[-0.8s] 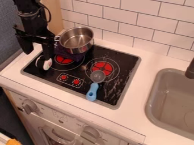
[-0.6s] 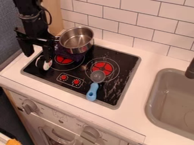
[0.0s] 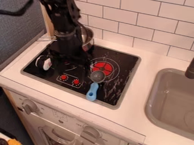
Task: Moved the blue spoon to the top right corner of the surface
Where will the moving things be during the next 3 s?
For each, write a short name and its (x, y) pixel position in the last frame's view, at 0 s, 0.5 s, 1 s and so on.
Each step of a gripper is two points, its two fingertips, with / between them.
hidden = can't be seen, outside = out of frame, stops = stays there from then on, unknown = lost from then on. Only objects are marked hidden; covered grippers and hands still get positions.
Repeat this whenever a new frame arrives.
blue-handled spoon with grey bowl: (95, 84) (94, 84) (92, 84) (100, 68) (116, 56) (125, 52) (125, 51)
black robot gripper: (56, 70)/(85, 77) (75, 92)/(96, 100) (79, 95)/(94, 100) (90, 79)/(103, 82) (107, 65)/(119, 69) (114, 60)/(128, 63) (110, 53)/(131, 58)

